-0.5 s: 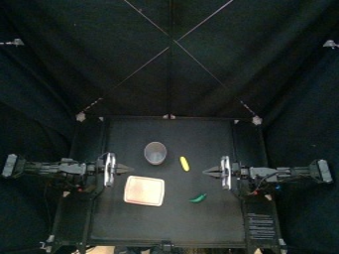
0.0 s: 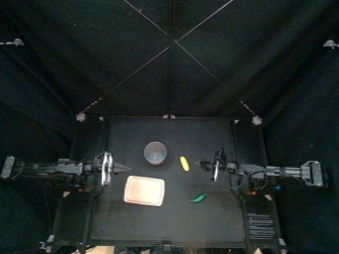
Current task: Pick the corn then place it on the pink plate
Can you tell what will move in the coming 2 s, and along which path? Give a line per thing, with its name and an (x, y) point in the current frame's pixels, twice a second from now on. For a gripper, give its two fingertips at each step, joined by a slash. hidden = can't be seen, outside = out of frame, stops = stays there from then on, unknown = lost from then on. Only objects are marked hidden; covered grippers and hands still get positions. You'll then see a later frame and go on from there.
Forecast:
right gripper: (194, 162)/(194, 163) (189, 160)/(190, 166) (186, 160)/(186, 168) (184, 161)/(183, 169) (182, 161)/(180, 170)

